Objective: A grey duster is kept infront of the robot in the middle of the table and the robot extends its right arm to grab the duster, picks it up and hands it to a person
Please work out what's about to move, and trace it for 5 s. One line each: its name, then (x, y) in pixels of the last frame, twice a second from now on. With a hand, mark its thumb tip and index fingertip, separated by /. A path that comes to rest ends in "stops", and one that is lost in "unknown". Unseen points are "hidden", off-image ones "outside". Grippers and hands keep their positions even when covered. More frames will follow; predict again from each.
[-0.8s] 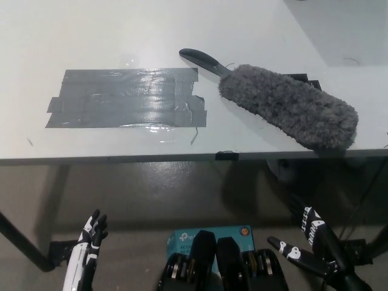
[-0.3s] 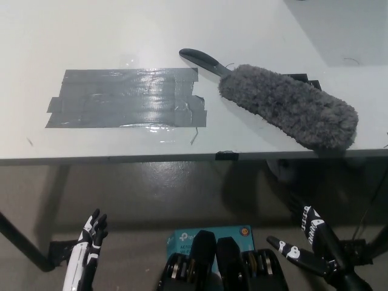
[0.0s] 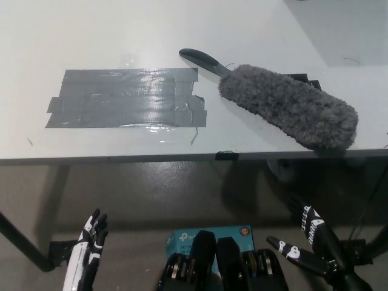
grey fluffy duster: (279, 102) (279, 102) (279, 102) (279, 102) (279, 102) (279, 102) (276, 101) (279, 96) (276, 97) (270, 103) (262, 110)
left robot hand: (104, 229)/(98, 209) (108, 230)/(99, 209) (108, 231)/(101, 210) (110, 232)/(103, 210) (110, 232)/(104, 210) (110, 231)/(104, 210) (111, 228)/(105, 206) (111, 223)/(106, 201) (117, 224)/(107, 198) (120, 226)/(108, 199) (121, 227)/(109, 201)
right robot hand: (267, 238)/(292, 194) (267, 238)/(292, 194) (283, 224)/(309, 173) (308, 155)/(353, 78) (280, 109)/(307, 47) (273, 120)/(285, 73) (271, 122)/(290, 80) (279, 116)/(291, 76) (278, 112)/(286, 77) (270, 116)/(282, 87) (263, 123)/(278, 104)

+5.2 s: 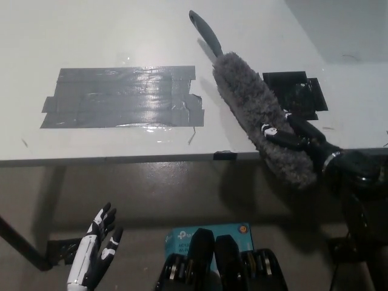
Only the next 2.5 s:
grey fluffy duster: (258, 113) (247, 126) (245, 121) (247, 105) (253, 90) hidden
right robot hand: (260, 126)/(276, 111) (250, 139)/(264, 129) (247, 131)/(258, 126) (250, 113)/(260, 109) (264, 98)/(264, 88) (286, 102)/(259, 72)
human hand: outside outside outside (237, 24)/(213, 39) (244, 5)/(224, 10) outside

